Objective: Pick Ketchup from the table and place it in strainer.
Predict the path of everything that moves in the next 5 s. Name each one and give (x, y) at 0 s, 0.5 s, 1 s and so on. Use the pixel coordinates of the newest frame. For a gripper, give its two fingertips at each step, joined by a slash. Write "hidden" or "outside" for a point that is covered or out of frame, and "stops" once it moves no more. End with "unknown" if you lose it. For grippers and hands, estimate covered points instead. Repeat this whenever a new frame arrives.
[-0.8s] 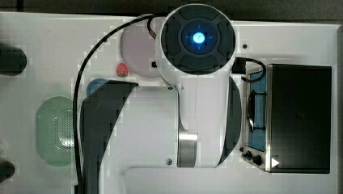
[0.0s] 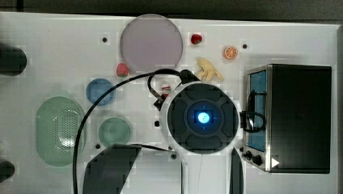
red ketchup bottle: (167, 107) (167, 107) (167, 107) (167, 107) (167, 107) (168, 106) (169, 106) (146, 111) (107, 121) (65, 132) (51, 134)
gripper: (195, 136)/(168, 111) (193, 133)/(164, 124) (187, 120)/(160, 122) (185, 116)/(162, 120) (181, 114)/(160, 118) (178, 113)/(163, 116) (181, 114)/(165, 116) (179, 102)/(159, 106) (132, 104)/(110, 109) (69, 131)/(48, 134) (44, 139)/(23, 141)

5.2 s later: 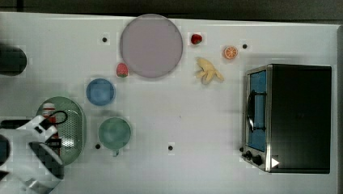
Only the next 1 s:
red ketchup bottle: (51, 132) (57, 130) (63, 128)
gripper: (55, 141)/(34, 142) (73, 138)/(47, 137) (79, 97)/(47, 90)

